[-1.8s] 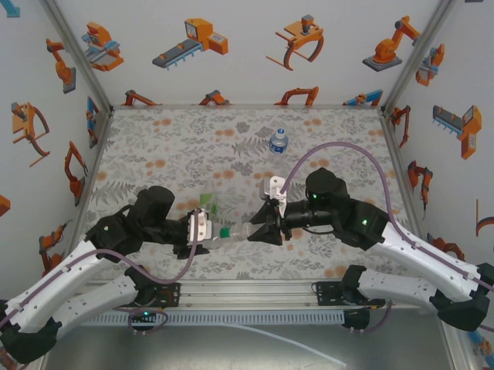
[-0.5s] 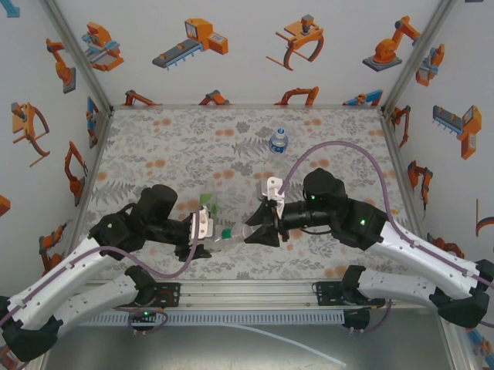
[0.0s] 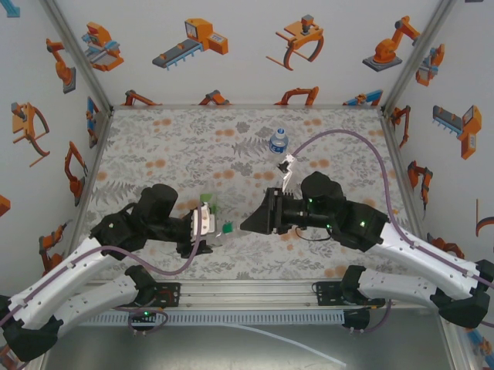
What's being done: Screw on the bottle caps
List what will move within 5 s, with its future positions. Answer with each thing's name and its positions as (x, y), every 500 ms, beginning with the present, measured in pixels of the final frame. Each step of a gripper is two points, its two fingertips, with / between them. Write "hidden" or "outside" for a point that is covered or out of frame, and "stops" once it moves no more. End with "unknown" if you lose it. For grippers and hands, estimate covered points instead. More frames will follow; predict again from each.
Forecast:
clear bottle with green band: (224, 232) (227, 229) (227, 228) (229, 229) (231, 228) (231, 226) (231, 225) (232, 227) (232, 229) (231, 228) (230, 225)
wide white cap: (246, 226) (249, 222) (252, 222) (254, 222) (254, 222) (254, 220) (254, 219) (255, 222) (255, 224) (254, 223) (252, 219)
robot's left gripper: (219, 228)/(219, 246) (222, 224)/(223, 242) (225, 223)/(225, 242) (227, 224)/(226, 243) (227, 225)/(226, 243) (227, 223)/(227, 241) (229, 220)/(229, 238) (231, 223)/(230, 241) (230, 225)/(229, 243) (230, 226)/(228, 244) (228, 222)/(228, 239)
robot's right gripper: (245, 208)/(252, 208) (251, 201)/(261, 209) (255, 201)/(266, 188) (250, 233)/(249, 209) (247, 229)/(246, 212) (247, 207)/(254, 200) (258, 197)/(265, 202) (255, 205)/(264, 189) (252, 233)/(250, 211) (249, 230)/(249, 215) (250, 210)/(255, 205)

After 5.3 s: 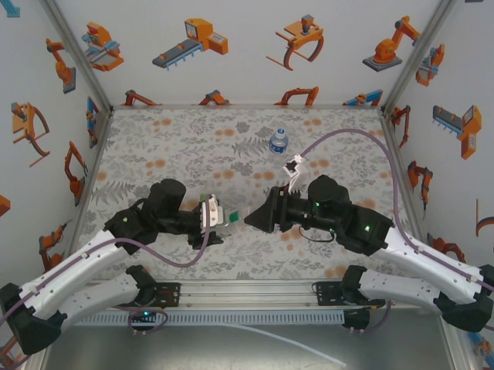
clear bottle with green band: (230, 221) (229, 220) (230, 217) (239, 205) (260, 174) (260, 154) (260, 146) stops
wide white cap: (251, 214) hidden hidden hidden hidden hidden hidden hidden hidden (262, 126) (262, 126)
robot's left gripper: (229, 219)/(229, 237) (227, 217)/(229, 235) (227, 216)/(229, 233) (219, 195)/(229, 224) (190, 174)/(212, 193) (185, 175)/(209, 192) (184, 176)/(208, 192) (186, 178)/(210, 194) (192, 179)/(217, 191) (198, 187)/(221, 192) (204, 199)/(223, 201)
robot's right gripper: (250, 202)/(260, 200) (248, 195)/(259, 197) (243, 193)/(251, 196) (258, 174)/(268, 176) (264, 142)/(276, 142) (255, 118)/(267, 117) (256, 119)/(267, 117) (254, 118)/(268, 116) (260, 110)/(276, 109) (276, 133)/(292, 132) (281, 144)/(297, 144)

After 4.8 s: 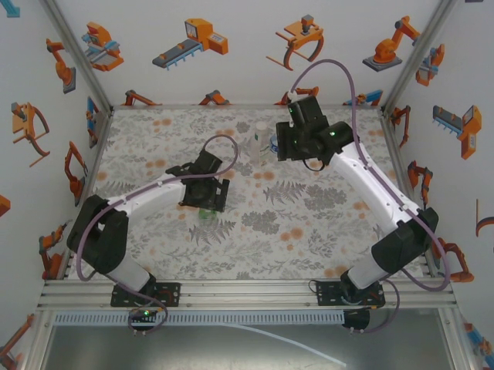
clear bottle with lime label: (208, 206) (208, 206) (208, 206) (220, 206) (231, 207) (242, 207) (240, 207) (240, 206) (234, 203) (216, 197) (200, 191)
robot's left gripper: (204, 194)/(224, 197) (206, 202)/(222, 204) (210, 203)/(223, 205) (234, 195)/(246, 202) (244, 198)/(251, 211) (244, 200)/(251, 213) (241, 197)/(249, 213) (246, 197)/(252, 210) (242, 196)/(250, 209) (222, 191)/(232, 203) (199, 182)/(211, 191)
robot's right gripper: (280, 141)/(296, 140) (283, 151)/(299, 150) (286, 154)/(301, 154) (282, 161)/(293, 164) (250, 179)/(263, 183) (239, 186)/(252, 190) (235, 188)/(247, 192) (234, 190)/(246, 194) (241, 185)/(256, 188) (258, 182)/(275, 182) (258, 185)/(275, 183)

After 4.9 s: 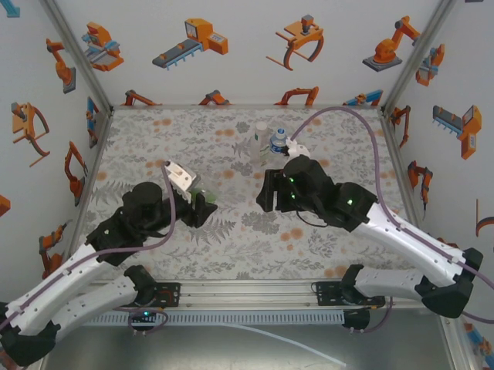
clear bottle with lime label: (202, 193) (189, 185) (176, 178) (169, 175) stops
robot's left gripper: (205, 184)/(216, 195) (183, 176)/(195, 182) (170, 175)/(182, 179) (162, 175)/(175, 178) stops
robot's right gripper: (260, 184)/(278, 183) (242, 177)/(258, 174) (213, 158)/(225, 154) (201, 157)/(210, 154) (199, 157)/(206, 155) (195, 148)/(202, 145) (190, 151)/(202, 146) stops

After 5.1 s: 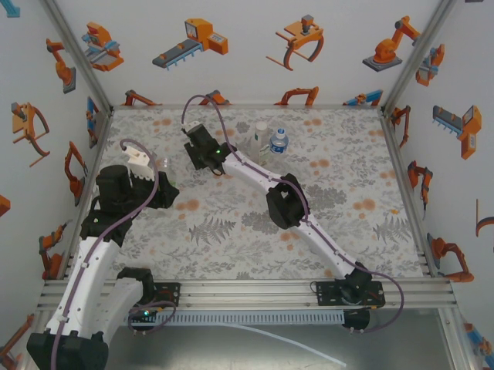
clear bottle with lime label: (168, 175) (168, 175) (169, 177) (172, 181) (177, 183) (182, 186) (182, 186) (184, 187) (184, 187) (184, 188) (187, 191)
robot's left gripper: (162, 176)/(175, 178) (162, 176)/(175, 178) (162, 177)/(175, 180) (167, 180)/(180, 184) (175, 182)/(188, 187) (180, 183)/(192, 189) stops
robot's right gripper: (191, 152)/(199, 148) (196, 161)/(203, 157) (232, 187)/(240, 183) (270, 213)/(279, 211) (276, 221)/(289, 219) (275, 221)/(289, 219) (277, 224)/(289, 222) stops

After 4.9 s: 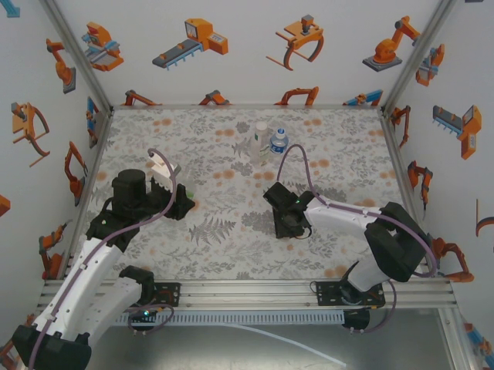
clear bottle with lime label: (184, 188) (198, 201) (211, 214) (229, 228) (238, 234) (241, 234) (243, 234) (243, 234) (244, 234) (243, 234) (242, 230)
robot's left gripper: (183, 184)/(194, 191) (187, 186)/(198, 194) (209, 196)/(216, 209) (240, 224)/(239, 242) (250, 229)/(247, 247) (250, 227)/(248, 246) (250, 227)/(249, 246) (250, 228)/(249, 246) (250, 231)/(248, 249) (249, 232)/(247, 249) (250, 226)/(249, 244)
robot's right gripper: (278, 224)/(288, 224) (277, 219)/(286, 218) (267, 201)/(274, 197) (264, 217)/(266, 206) (265, 234)/(265, 221) (264, 233)/(264, 220) (263, 232)/(263, 219) (262, 231)/(262, 219) (259, 235)/(258, 222) (256, 233)/(257, 221) (266, 212)/(271, 216)

